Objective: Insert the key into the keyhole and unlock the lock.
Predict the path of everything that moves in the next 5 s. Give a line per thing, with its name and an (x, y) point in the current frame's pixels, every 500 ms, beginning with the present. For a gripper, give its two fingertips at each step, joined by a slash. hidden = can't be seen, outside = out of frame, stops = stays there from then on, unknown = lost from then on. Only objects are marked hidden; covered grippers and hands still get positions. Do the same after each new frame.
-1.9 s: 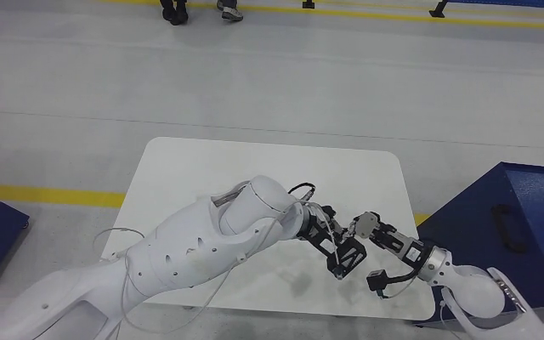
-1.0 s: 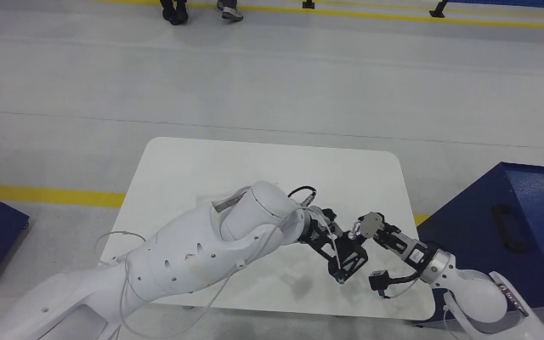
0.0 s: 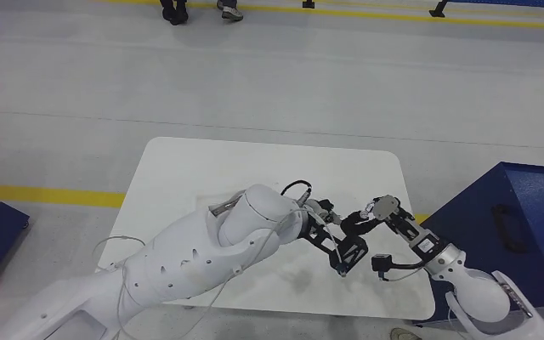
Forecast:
black chain lock: (369, 218) (377, 213) (375, 212) (375, 210) (378, 207) (385, 204) (389, 203) stops
small silver key: (340, 221) (355, 219) (358, 215) (360, 212) (360, 211) (361, 212) (362, 207) (364, 205) (368, 203) (372, 199) (369, 187)
robot's left gripper: (335, 218)/(334, 218) (350, 214)/(350, 215) (354, 210)/(354, 210) (356, 208)/(356, 209) (354, 209)/(354, 209) (355, 211)/(355, 211) (358, 204)/(357, 205) (355, 201)/(355, 202) (370, 202)/(370, 202) (372, 198)/(371, 199) (374, 185)/(374, 186)
robot's right gripper: (377, 200)/(377, 200) (382, 190)/(381, 190) (377, 191)/(377, 191) (377, 190)/(377, 190) (379, 189)/(379, 188) (388, 185)/(388, 185) (393, 184)/(393, 184) stops

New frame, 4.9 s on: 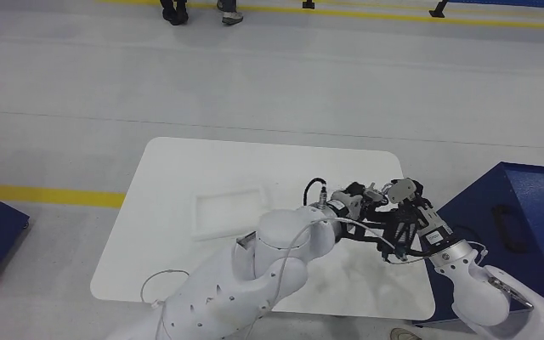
small silver key: (372, 191) (360, 178) (358, 190) (368, 192) (371, 192) (371, 192) (369, 190) stops
robot's left gripper: (374, 191)/(374, 192) (361, 180)/(361, 181) (360, 193)/(360, 194) (370, 193)/(370, 194) stops

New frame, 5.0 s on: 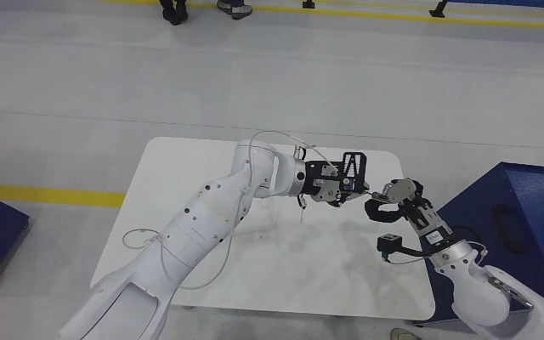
black chain lock: (393, 201) (393, 201) (393, 201) (392, 201) (395, 199) (403, 193) (410, 188) stops
small silver key: (366, 192) (367, 192) (371, 195) (370, 194) (372, 189) (380, 177) (388, 166) (390, 166) (389, 167) (388, 173) (385, 178)
robot's left gripper: (368, 191)/(368, 192) (367, 193)/(367, 194) (371, 196)/(371, 197) (374, 187)/(372, 205) (365, 147)/(365, 216) (341, 123)/(369, 183) (342, 127)/(361, 165) (346, 122)/(323, 104) (370, 139)/(369, 139) (384, 156)/(384, 156) (387, 159)/(387, 159)
robot's right gripper: (395, 181)/(395, 181) (395, 181)/(395, 181) (395, 181)/(395, 181) (395, 181)/(395, 181) (395, 181)/(395, 181) (412, 171)/(412, 171) (421, 163)/(421, 163) (431, 159)/(431, 159) (427, 164)/(426, 164) (421, 166)/(421, 166) (416, 163)/(415, 163)

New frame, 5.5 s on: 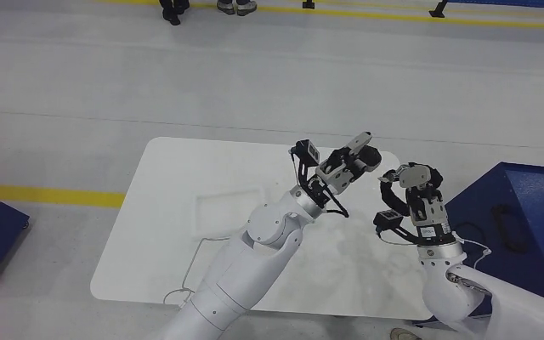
black chain lock: (409, 187) (418, 185) (428, 184) (428, 184) (423, 187) (418, 191) (418, 192) (421, 192) (409, 188) (402, 189) (399, 195)
small silver key: (380, 178) (390, 174) (400, 169) (401, 169) (394, 172) (386, 175) (387, 177) (389, 179) (384, 179) (377, 180) (372, 183)
robot's left gripper: (376, 148)/(369, 132) (370, 177)/(375, 140) (386, 184)/(396, 161) (387, 183)/(396, 162) (374, 189)/(384, 149) (378, 190)/(389, 155) (388, 176)/(394, 159) (389, 177)/(391, 173) (387, 179)/(387, 179) (379, 178)/(380, 178) (373, 184)/(374, 183)
robot's right gripper: (414, 164)/(414, 164) (438, 155)/(437, 155) (437, 163)/(436, 163) (437, 163)/(436, 163) (431, 163)/(430, 163) (421, 169)/(420, 169) (422, 171)/(421, 170) (423, 170)/(422, 170) (415, 167)/(414, 167) (399, 165)/(398, 165) (392, 176)/(392, 176)

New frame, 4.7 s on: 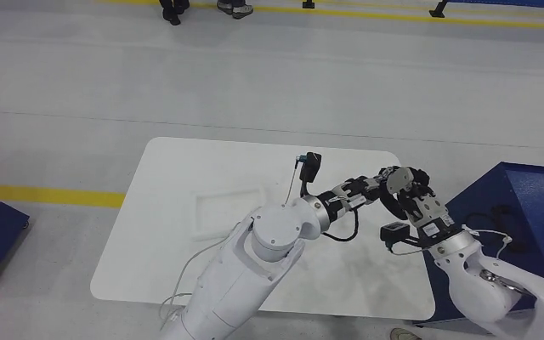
black chain lock: (402, 190) (397, 199) (393, 205) (387, 212) (386, 213) (387, 213) (385, 213) (382, 214) (378, 225) (370, 237) (361, 244)
small silver key: (376, 180) (369, 185) (363, 194) (362, 202) (364, 206) (365, 207) (364, 207) (363, 210) (364, 223) (354, 245) (336, 268)
robot's left gripper: (378, 181)/(378, 181) (368, 184)/(369, 183) (361, 192)/(362, 191) (364, 198)/(365, 197) (365, 203)/(366, 203) (366, 205)/(367, 205) (367, 206)/(368, 206) (366, 207)/(367, 207) (369, 217)/(369, 218) (363, 198)/(368, 200) (339, 193)/(386, 213)
robot's right gripper: (395, 170)/(394, 170) (394, 179)/(393, 179) (389, 186)/(389, 186) (387, 193)/(387, 194) (389, 194)/(389, 195) (388, 196)/(388, 196) (387, 197)/(387, 197) (387, 196)/(387, 196) (380, 216)/(380, 216) (385, 200)/(384, 200) (384, 199)/(384, 199)

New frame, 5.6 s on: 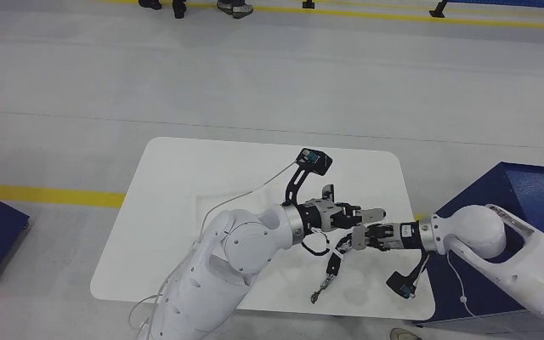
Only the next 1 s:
robot's right gripper: (352, 240)/(349, 238) (373, 210)/(374, 186) (400, 185)/(420, 162)

